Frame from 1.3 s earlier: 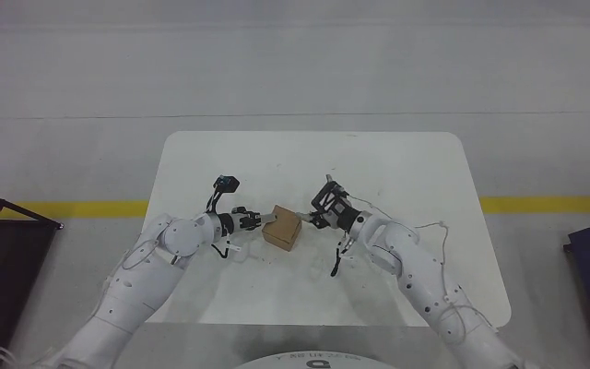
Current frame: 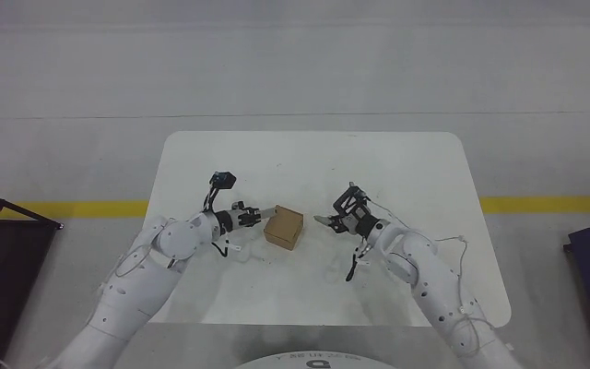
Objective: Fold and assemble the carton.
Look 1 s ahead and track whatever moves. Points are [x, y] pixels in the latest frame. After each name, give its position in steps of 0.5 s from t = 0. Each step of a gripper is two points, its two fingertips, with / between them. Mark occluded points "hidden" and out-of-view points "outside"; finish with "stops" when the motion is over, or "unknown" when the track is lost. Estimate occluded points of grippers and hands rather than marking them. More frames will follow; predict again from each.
small brown carton: [284, 228] [277, 225] [272, 222]
left gripper: [276, 211]/[258, 213] [265, 200]/[240, 200] [233, 173]/[195, 171]
right gripper: [314, 217]/[350, 182] [294, 220]/[327, 183] [347, 203]/[397, 175]

